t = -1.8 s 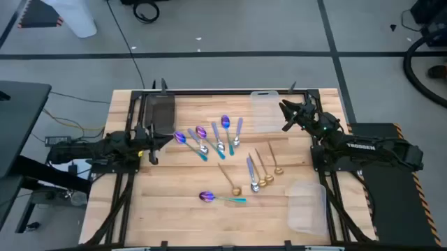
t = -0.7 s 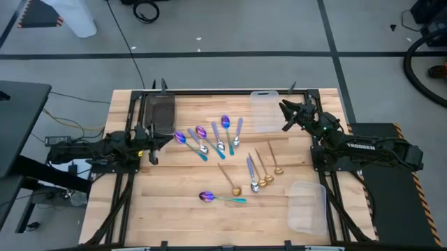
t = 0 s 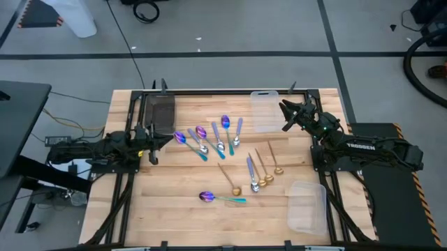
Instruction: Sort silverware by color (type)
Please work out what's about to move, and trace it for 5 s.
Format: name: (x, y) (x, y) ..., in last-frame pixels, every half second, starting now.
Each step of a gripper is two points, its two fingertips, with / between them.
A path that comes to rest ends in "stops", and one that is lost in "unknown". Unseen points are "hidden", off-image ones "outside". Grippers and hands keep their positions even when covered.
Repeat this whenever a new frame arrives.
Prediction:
robot's left gripper: (174, 137)/(174, 137) (174, 137)/(174, 137) (173, 142)/(173, 142) (176, 141)/(176, 142) (185, 133)/(185, 138) (190, 133)/(191, 140) (191, 131)/(193, 138) (190, 133)/(192, 140) stops
robot's right gripper: (279, 102)/(282, 99) (279, 102)/(282, 99) (280, 102)/(283, 99) (278, 106)/(278, 103) (246, 120)/(248, 116) (235, 131)/(237, 126) (228, 134)/(230, 130) (226, 146)/(228, 140) (230, 149)/(231, 143) (235, 148)/(236, 142) (235, 146)/(236, 143)

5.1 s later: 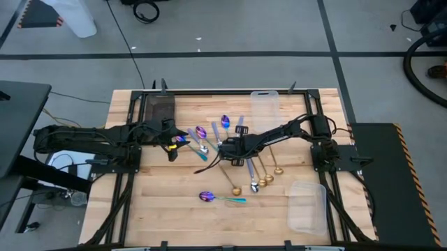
silver spoon with lavender handle: (238, 133) hidden hidden hidden hidden hidden hidden hidden hidden hidden (206, 132)
robot's left gripper: (189, 134)/(190, 142) (189, 132)/(190, 140) (192, 133)/(193, 145) (208, 140)/(208, 151) (213, 139)/(214, 150) (217, 144)/(217, 147) (217, 144)/(217, 145) (215, 143)/(215, 145) (208, 139)/(208, 140) (208, 136)/(208, 138) (207, 131)/(207, 132)
robot's right gripper: (236, 144)/(236, 143) (233, 146)/(233, 145) (223, 150)/(223, 150) (217, 149)/(217, 149) (213, 149)/(213, 148) (212, 148)/(212, 147) (212, 144)/(213, 140) (213, 141)/(214, 131) (210, 138)/(212, 128) (209, 140)/(210, 131) (207, 141)/(207, 133)

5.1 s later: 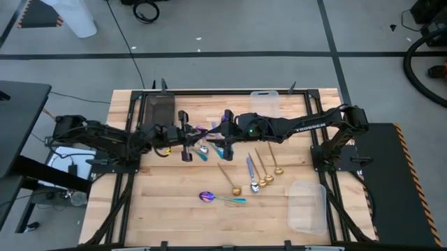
silver spoon with lavender handle: (206, 132) (204, 133) (205, 133) (220, 112) (238, 99) (251, 98) (258, 103) (261, 108) (262, 114) stops
robot's left gripper: (208, 130)/(208, 132) (210, 129)/(211, 134) (208, 126)/(210, 139) (198, 120)/(201, 131) (196, 123)/(199, 134) (196, 123)/(199, 134) (196, 123)/(199, 134) (197, 126)/(199, 137) (197, 130)/(198, 142) stops
robot's right gripper: (207, 141)/(207, 133) (207, 137)/(207, 135) (212, 135)/(212, 134) (223, 118)/(224, 116) (246, 108)/(247, 107) (258, 106)/(259, 105) (264, 113)/(266, 112) (265, 117)/(267, 116) (261, 116)/(264, 114) (246, 109)/(250, 106) (232, 119)/(236, 116)

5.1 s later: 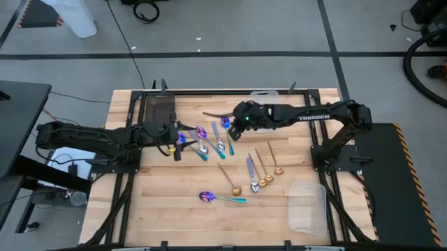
gold spoon: (275, 161) (275, 161) (275, 161) (275, 161) (275, 161) (275, 161) hidden hidden hidden hidden (249, 160)
robot's right gripper: (231, 125)/(234, 122) (251, 151)/(254, 147) (269, 159)/(271, 155) (273, 162)/(270, 158) (276, 159)/(270, 157) (281, 160)/(275, 159) (278, 162)/(273, 162) (272, 166)/(271, 166) (266, 168)/(266, 167) (260, 166)/(259, 166) (253, 162)/(253, 162)

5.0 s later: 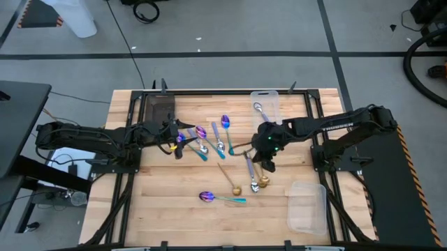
gold spoon: (249, 160) (260, 178) (274, 193) (288, 202) (300, 207) (306, 199) hidden hidden (304, 205) stops
robot's left gripper: (195, 126)/(198, 137) (196, 122)/(199, 133) (197, 126)/(199, 137) (198, 135)/(199, 146) stops
robot's right gripper: (253, 162)/(253, 162) (257, 174)/(257, 174) (270, 194)/(270, 193) (284, 202)/(285, 201) (300, 203)/(301, 203) (307, 199)/(308, 199) (305, 201)/(306, 200) (303, 206)/(306, 205) (296, 201)/(300, 199) (284, 196)/(286, 193) (267, 185)/(267, 180)

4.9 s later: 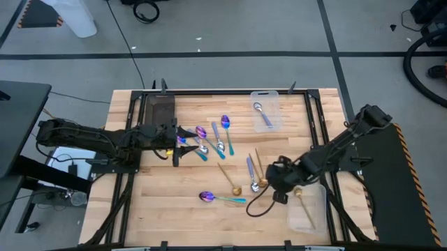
gold spoon: (262, 169) (262, 169) (262, 169) (262, 169) (262, 169) (263, 169) hidden (256, 189) (267, 202) (291, 205) (305, 206)
robot's left gripper: (198, 136)/(199, 146) (197, 137)/(198, 147) (197, 137)/(198, 148) (197, 137)/(198, 148) (197, 137)/(198, 148) (197, 137)/(198, 148) (198, 137)/(199, 148) (198, 138)/(199, 150) (198, 130)/(199, 141) (197, 123)/(199, 135) (197, 122)/(199, 134)
robot's right gripper: (271, 186)/(271, 181) (261, 181)/(259, 177) (265, 175)/(261, 174) (266, 171)/(262, 170) (265, 173)/(261, 173) (264, 175)/(263, 175) (262, 180)/(261, 180) (253, 191)/(253, 191) (265, 201)/(265, 200) (286, 202)/(287, 202) (306, 202)/(307, 201)

